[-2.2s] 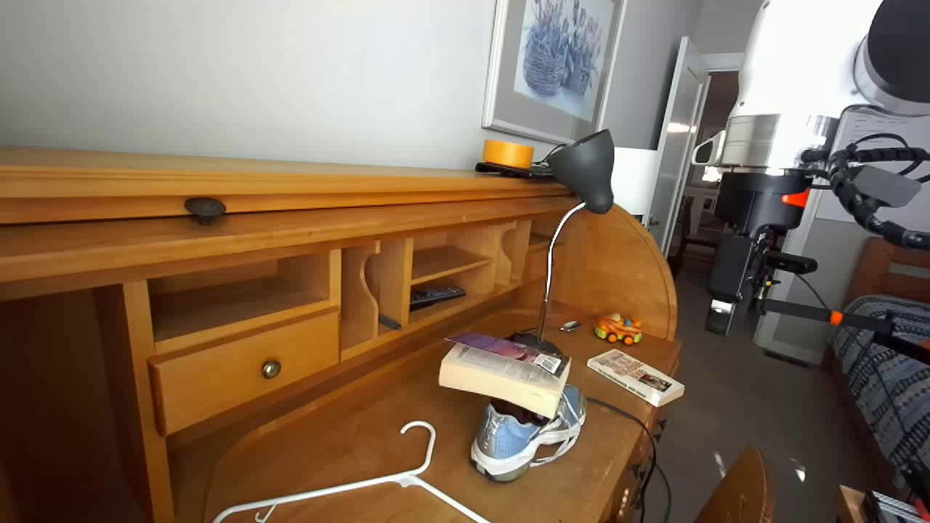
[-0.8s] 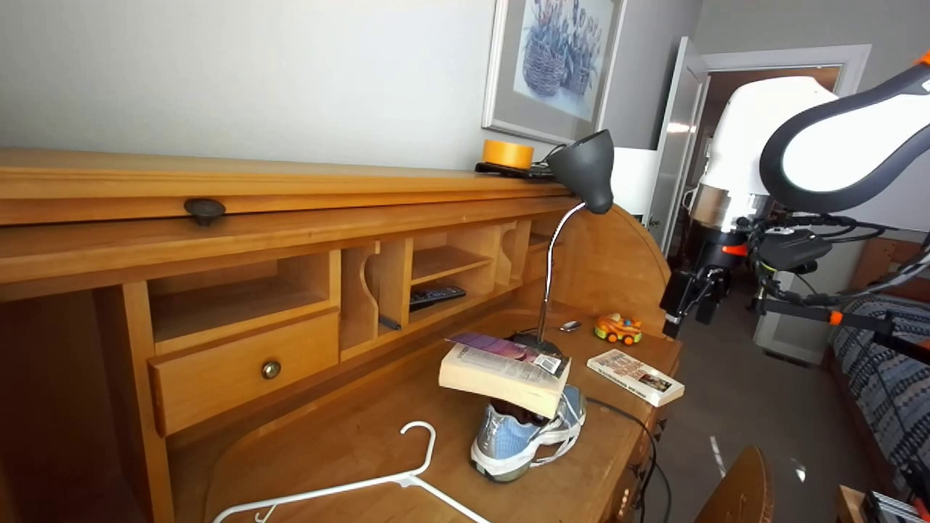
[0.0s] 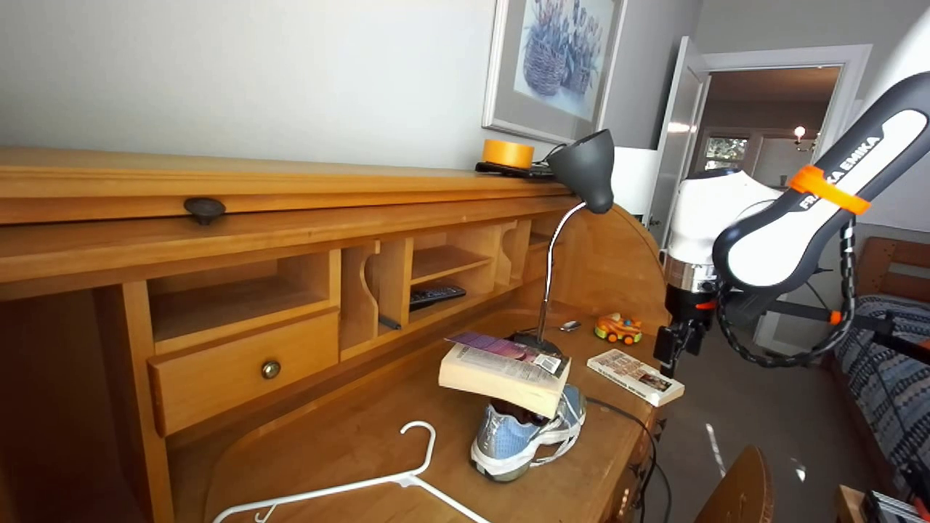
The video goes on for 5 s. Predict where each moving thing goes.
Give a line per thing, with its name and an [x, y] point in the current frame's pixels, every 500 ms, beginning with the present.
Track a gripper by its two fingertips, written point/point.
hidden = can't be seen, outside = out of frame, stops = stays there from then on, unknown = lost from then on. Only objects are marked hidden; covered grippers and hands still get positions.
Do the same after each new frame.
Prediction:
gripper: [691, 352]/[668, 374] [690, 357]/[667, 380] [684, 359]/[662, 384] [684, 367]/[663, 396] [680, 370]/[661, 401] [677, 375]/[659, 407] [674, 377]/[657, 410] [672, 376]/[655, 409] [673, 374]/[657, 407] [671, 385]/[662, 403] [673, 391]/[668, 400]

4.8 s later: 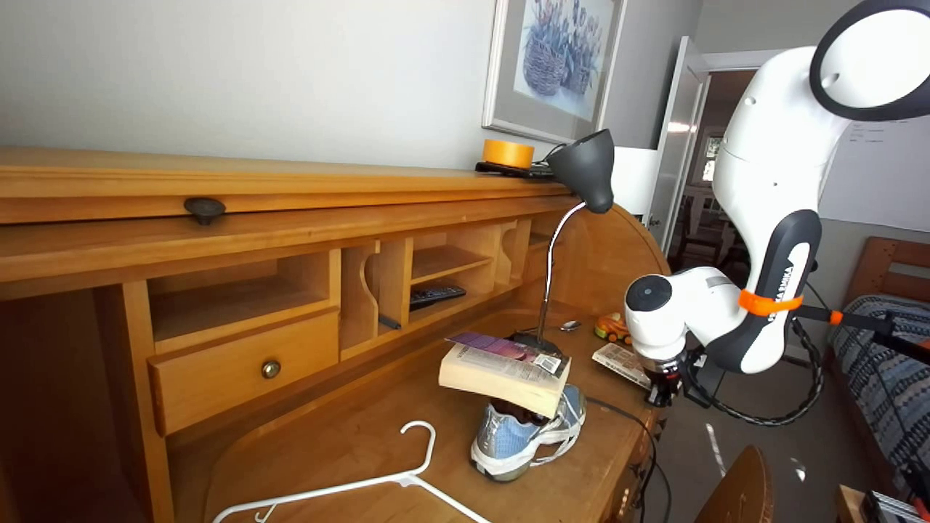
gripper: [671, 390]/[666, 401] [673, 389]/[669, 397] [668, 370]/[663, 377] [664, 350]/[659, 356] [670, 345]/[658, 359] [680, 353]/[662, 383] [687, 364]/[669, 398] [683, 369]/[664, 403] [680, 375]/[661, 410] [674, 373]/[657, 409] [670, 381]/[658, 406]

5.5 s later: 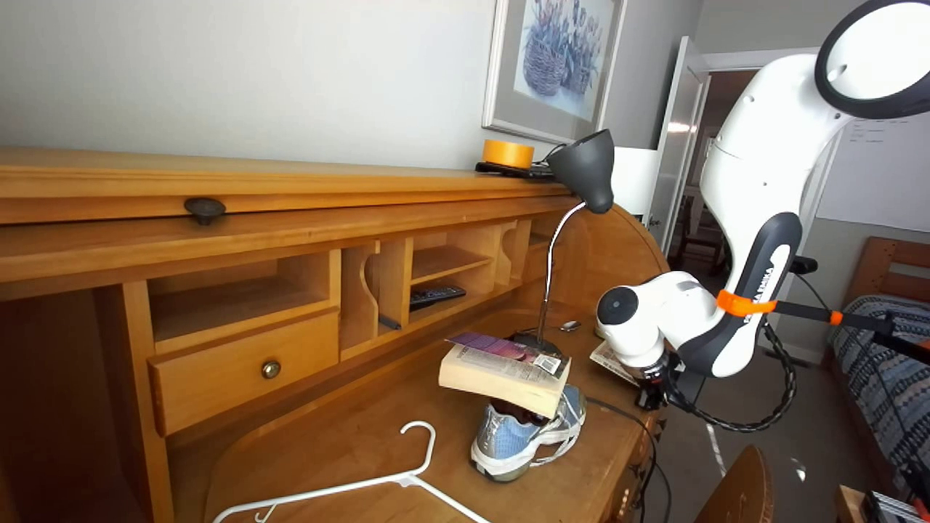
small white paperback book: [634, 369] [629, 368] [624, 368] [619, 374] [614, 382] stops
gripper: [667, 390]/[662, 401] [668, 389]/[664, 398] [659, 383]/[655, 391] [644, 363]/[638, 369] [640, 350]/[634, 356] [647, 355]/[628, 369] [645, 363]/[628, 369] [637, 374]/[636, 374] [647, 389]/[647, 389] [634, 384]/[634, 384] [636, 386]/[635, 386]

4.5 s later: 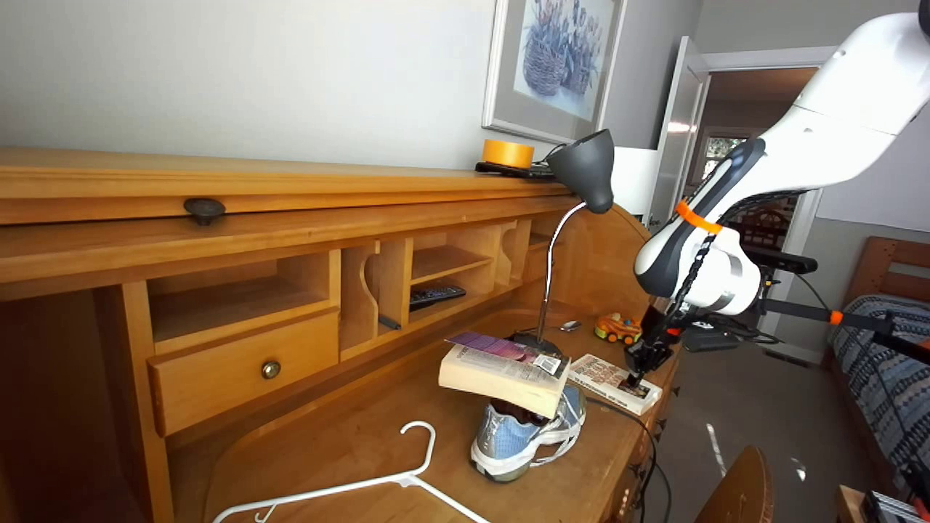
gripper: [633, 384]/[633, 384] [636, 386]/[636, 386] [642, 385]/[642, 385] [648, 384]/[648, 384] [654, 381]/[654, 381] [648, 367]/[639, 369] [662, 367]/[637, 376] [675, 368]/[649, 388] [674, 369]/[655, 397] [675, 369]/[660, 403] [674, 371]/[661, 408]

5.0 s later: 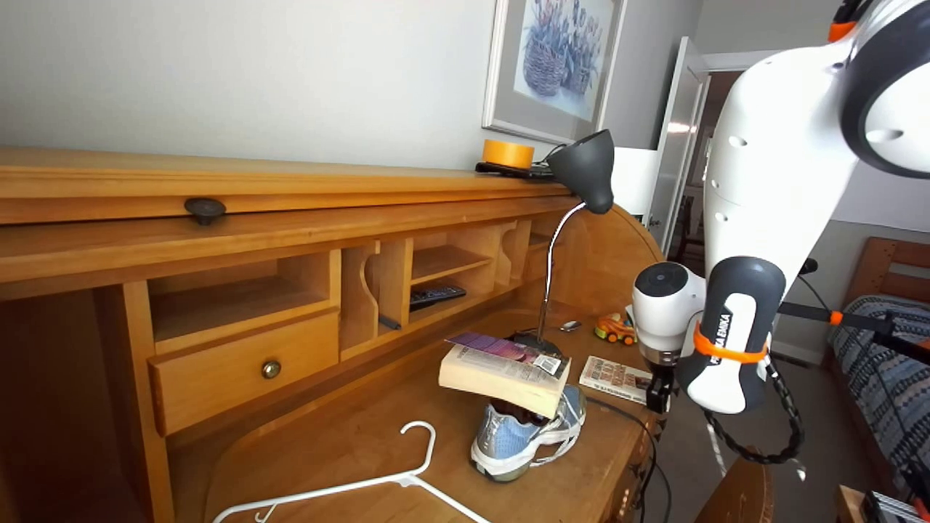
gripper: [674, 371]/[661, 408] [671, 370]/[661, 408] [669, 374]/[658, 413] [665, 379]/[655, 418] [666, 379]/[656, 417] [667, 382]/[658, 413] [665, 389]/[662, 401] [664, 386]/[662, 396] [667, 379]/[664, 389] [675, 368]/[672, 377] [666, 361]/[662, 369]

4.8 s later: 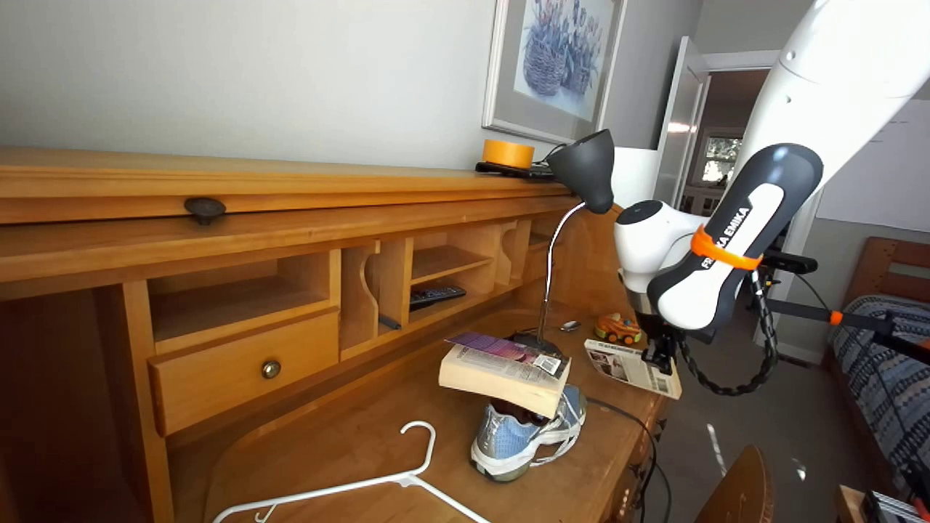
small white paperback book: [634, 369] [623, 392] [623, 392] [623, 392] [623, 392] [623, 392] [623, 392] [623, 392] [623, 387] [622, 382] [617, 380]
gripper: [671, 363]/[667, 372] [657, 354]/[651, 361] [658, 366]/[649, 377] [664, 374]/[649, 403] [666, 381]/[657, 417] [661, 384]/[652, 423] [656, 387]/[647, 426] [657, 395]/[649, 427] [656, 399]/[651, 415] [653, 395]/[649, 406] [650, 390]/[647, 400]

